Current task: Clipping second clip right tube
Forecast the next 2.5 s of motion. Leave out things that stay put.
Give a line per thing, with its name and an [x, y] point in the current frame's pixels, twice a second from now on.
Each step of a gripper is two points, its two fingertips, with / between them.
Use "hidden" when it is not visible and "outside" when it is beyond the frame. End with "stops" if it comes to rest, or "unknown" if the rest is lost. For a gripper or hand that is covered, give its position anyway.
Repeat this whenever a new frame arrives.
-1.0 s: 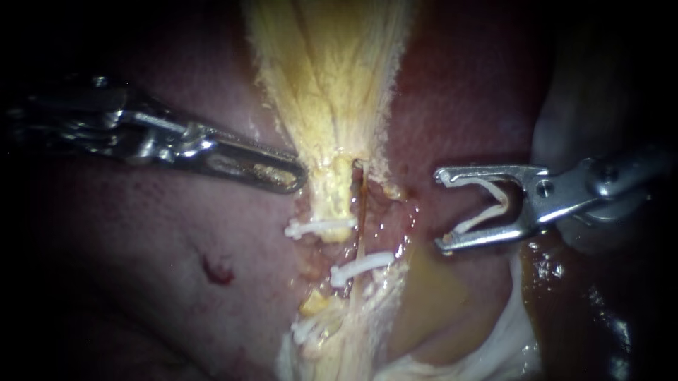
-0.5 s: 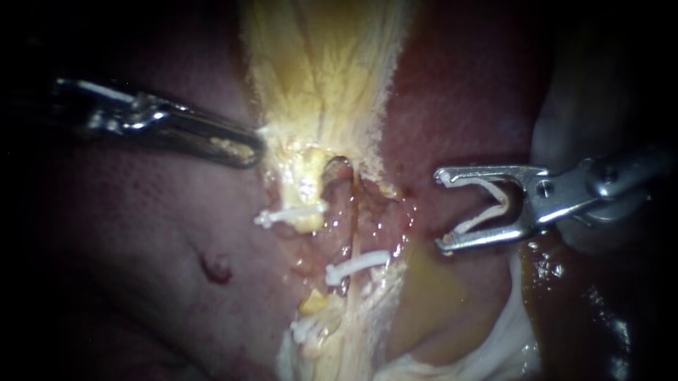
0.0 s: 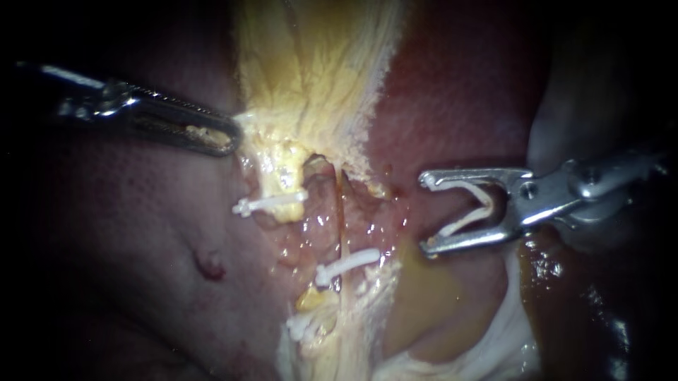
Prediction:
white surgical clip: [463, 210] [415, 230] [381, 237] [357, 253] [353, 276] [354, 285]
right gripper: [422, 180]/[424, 250] [380, 205]/[380, 267] [350, 215]/[345, 274] [326, 232]/[321, 292] [314, 255]/[321, 317] [311, 270]/[322, 323]

